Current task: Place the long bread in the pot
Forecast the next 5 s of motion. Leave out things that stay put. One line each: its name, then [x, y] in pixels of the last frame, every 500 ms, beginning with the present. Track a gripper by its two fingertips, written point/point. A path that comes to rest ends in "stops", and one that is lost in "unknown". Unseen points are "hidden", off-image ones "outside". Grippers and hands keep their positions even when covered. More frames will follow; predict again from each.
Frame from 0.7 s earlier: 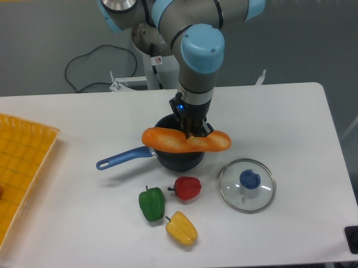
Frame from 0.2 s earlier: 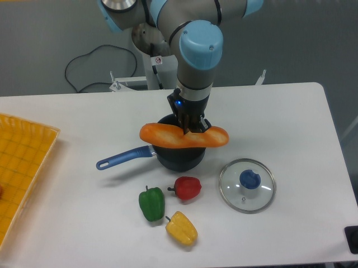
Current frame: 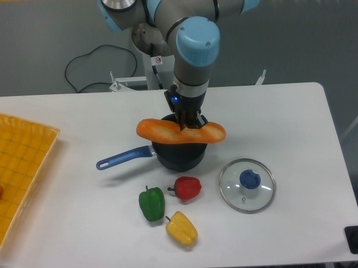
long orange bread loaf: [181, 132] [171, 125] [161, 122] [151, 125] [147, 131] [144, 133] stops
gripper: [185, 127]/[182, 124] [175, 118]/[171, 114] [165, 116]/[162, 112] [155, 120]/[152, 117] [153, 128]/[146, 118] [161, 138]/[147, 120] [163, 138]/[148, 120] [163, 136]/[148, 118] [167, 136]/[153, 118] [171, 134]/[158, 116] [171, 131]/[161, 117]

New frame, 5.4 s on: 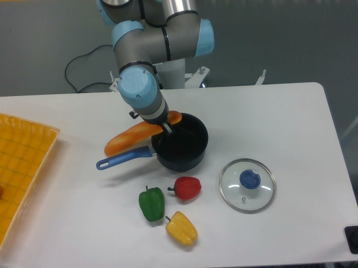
long orange bread loaf: [142, 133] [148, 131] [163, 125] [172, 133] [168, 141] [164, 143] [161, 142] stops
gripper: [166, 122]/[166, 122] [169, 118]/[169, 118] [184, 111]/[184, 111] [202, 128]/[202, 128] [201, 140]/[201, 140] [195, 143]/[195, 143] [202, 153]/[188, 139] [202, 154]/[186, 138] [205, 150]/[189, 134] [220, 149]/[196, 131] [259, 149]/[231, 134]

